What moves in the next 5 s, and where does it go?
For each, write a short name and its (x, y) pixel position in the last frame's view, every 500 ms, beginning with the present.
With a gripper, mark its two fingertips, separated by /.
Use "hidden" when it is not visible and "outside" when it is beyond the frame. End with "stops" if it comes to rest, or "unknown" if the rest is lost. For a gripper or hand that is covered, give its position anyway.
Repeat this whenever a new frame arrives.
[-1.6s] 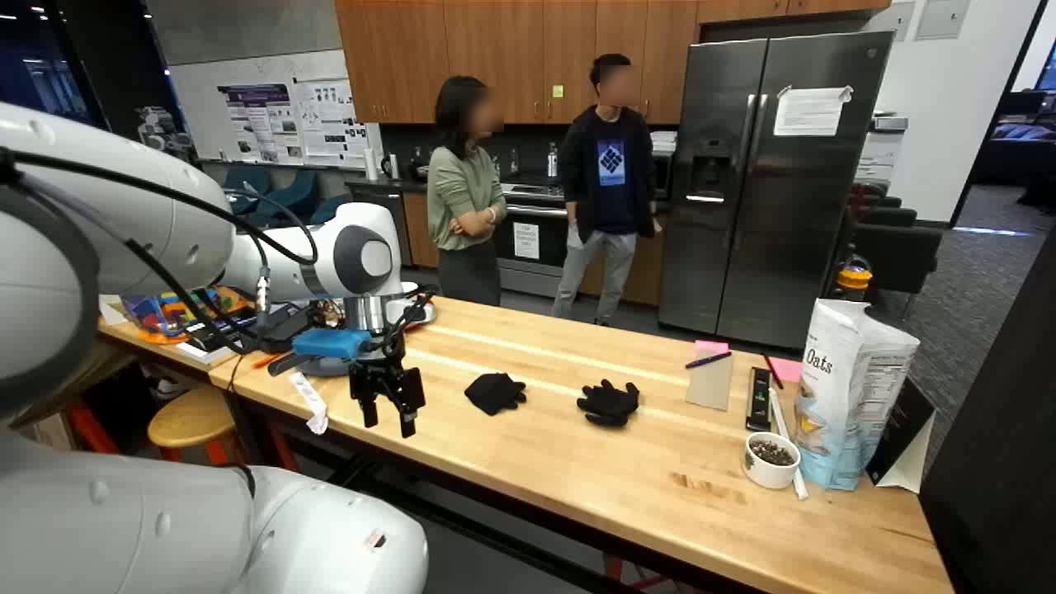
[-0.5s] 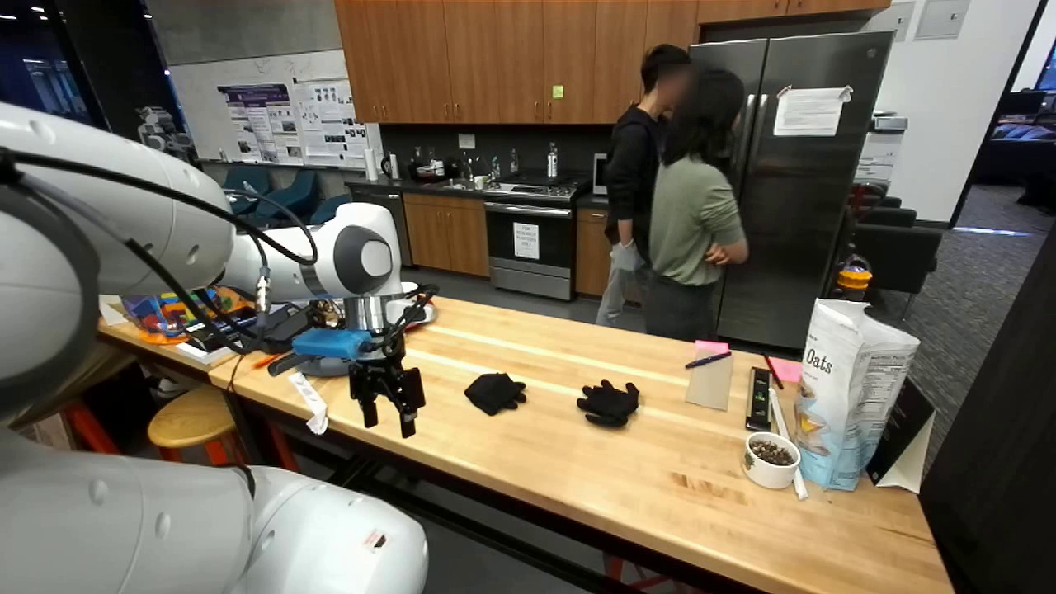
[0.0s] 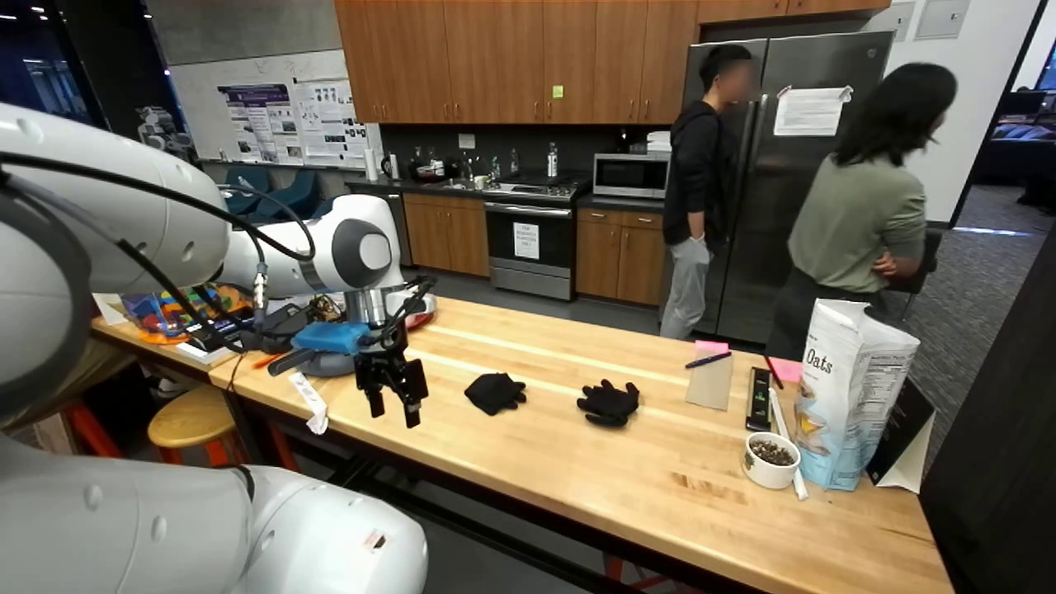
gripper: (415, 427)/(383, 418) (432, 388)/(402, 376) (439, 362)/(411, 346) (431, 358)/(405, 341) (431, 357)/(405, 340) (431, 357)/(405, 340) (431, 357)/(405, 340) (431, 357)/(405, 340) (444, 340)/(422, 321) (473, 324)/(455, 304) (487, 324)/(472, 305)

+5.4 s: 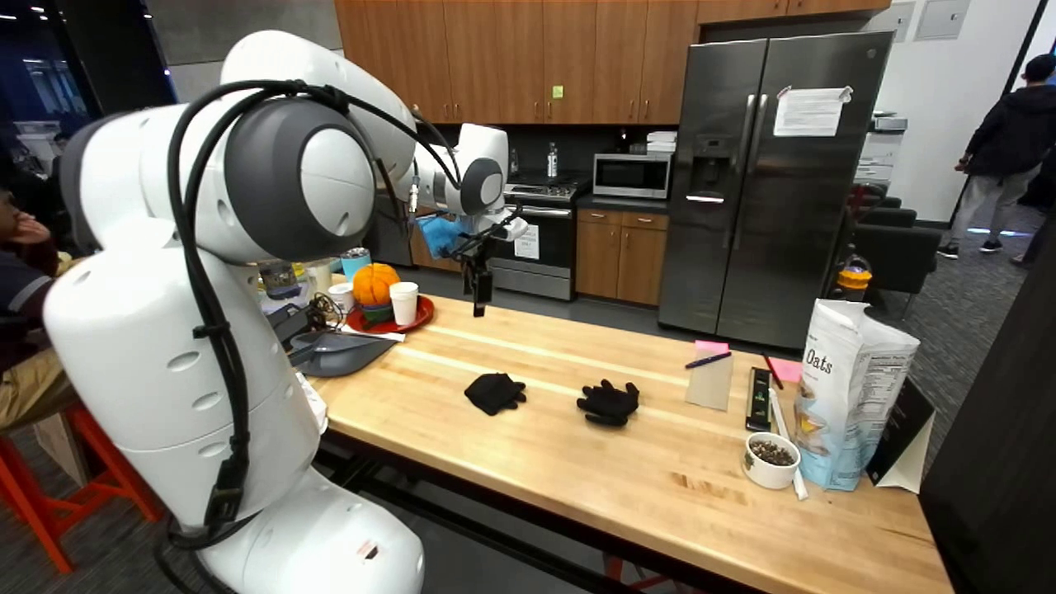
gripper: (480, 318)/(470, 297) (476, 327)/(470, 305) (484, 345)/(479, 323) (491, 360)/(487, 339) (498, 369)/(495, 349) stops

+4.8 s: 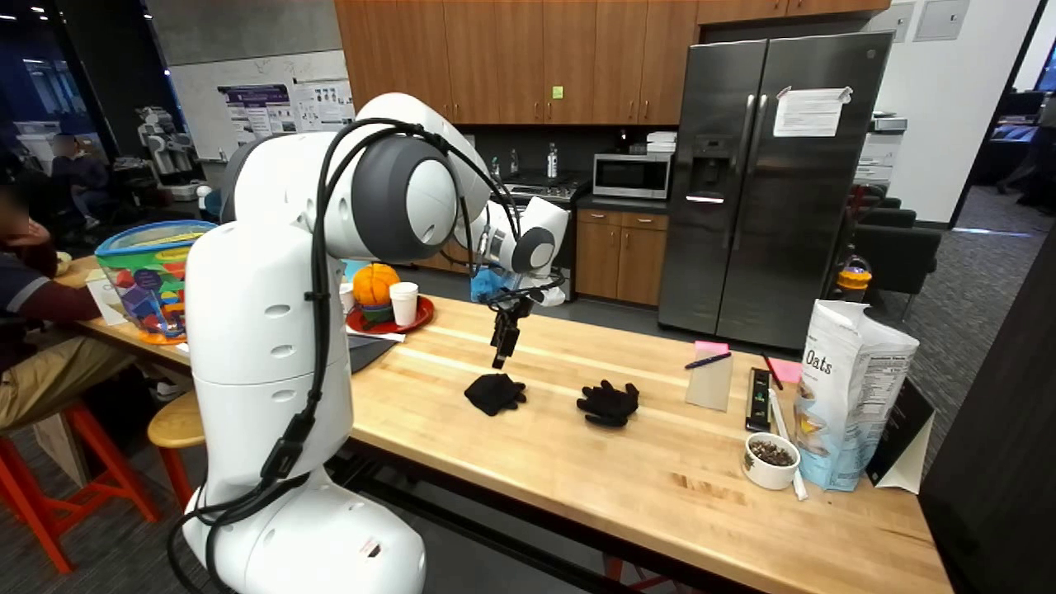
gripper: (497, 369)/(495, 348) (506, 368)/(508, 347) (510, 373)/(518, 349) (494, 376)/(505, 351) (485, 376)/(499, 353) (484, 379)/(500, 359) (489, 381)/(506, 364) (497, 392)/(514, 378) (502, 393)/(508, 388) (507, 386)/(509, 385) (509, 386)/(514, 381)

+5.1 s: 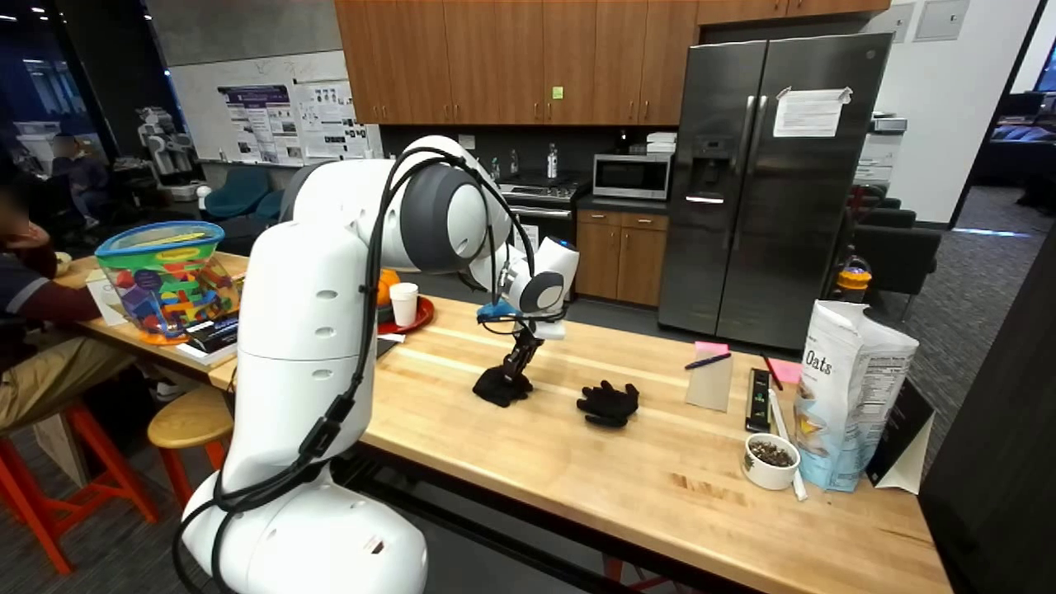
black glove: (502, 386) (502, 386) (502, 386) (502, 386) (502, 386) (498, 389) (493, 393) (501, 389) (511, 373) (501, 365) (490, 365)
gripper: (508, 386)/(514, 380) (505, 387)/(520, 372) (503, 384)/(519, 368) (503, 382)/(520, 365) (501, 384)/(518, 366) (498, 388)/(510, 376) (503, 385)/(505, 383) (507, 381)/(508, 379) (518, 359)/(519, 358) (509, 348)/(509, 346) (494, 350)/(493, 348)

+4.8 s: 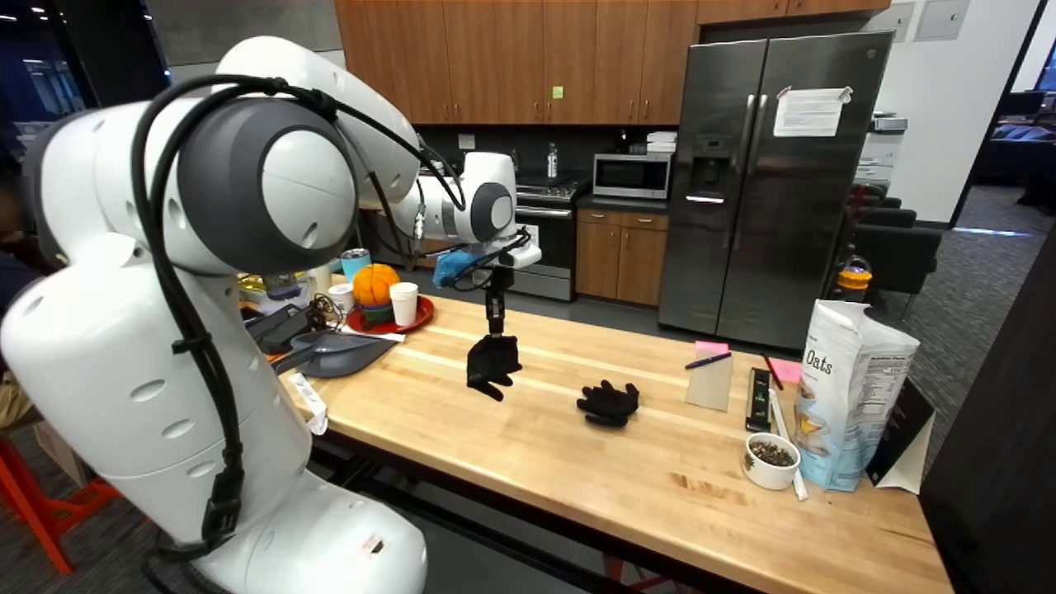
black glove: (492, 363) (487, 368) (485, 373) (498, 371) (511, 369) (520, 382) (521, 403) stops
gripper: (498, 348)/(498, 346) (486, 355)/(485, 353) (497, 358)/(495, 356) (528, 348)/(528, 346) (527, 349)/(526, 347) (527, 355)/(525, 345) (527, 362)/(522, 338) (520, 375)/(515, 348) (522, 383)/(523, 358) (532, 385)/(537, 361) (550, 392)/(555, 369)

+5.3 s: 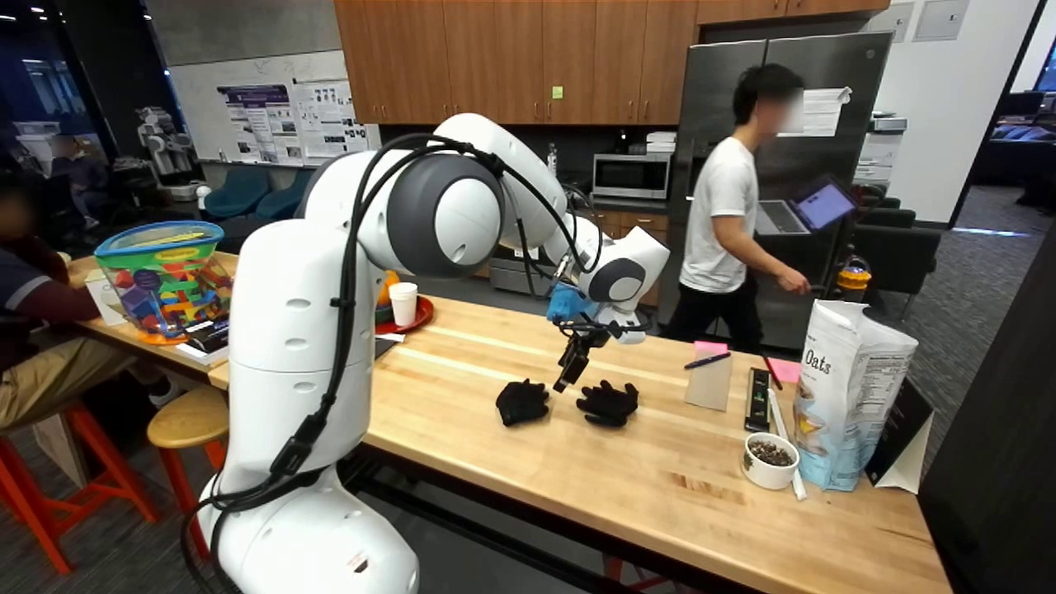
black glove: (521, 403) (521, 403) (521, 403) (521, 403) (521, 403) (521, 403) (521, 404) (523, 401) (534, 388) (550, 372) (546, 368)
gripper: (557, 391)/(561, 368) (561, 378)/(564, 355) (560, 380)/(562, 358) (547, 381)/(545, 361) (538, 383)/(534, 363) (532, 391)/(529, 371) (524, 399)/(522, 381) (520, 393)/(520, 388) (530, 375)/(530, 373) (549, 357)/(549, 356) (539, 353)/(539, 352)

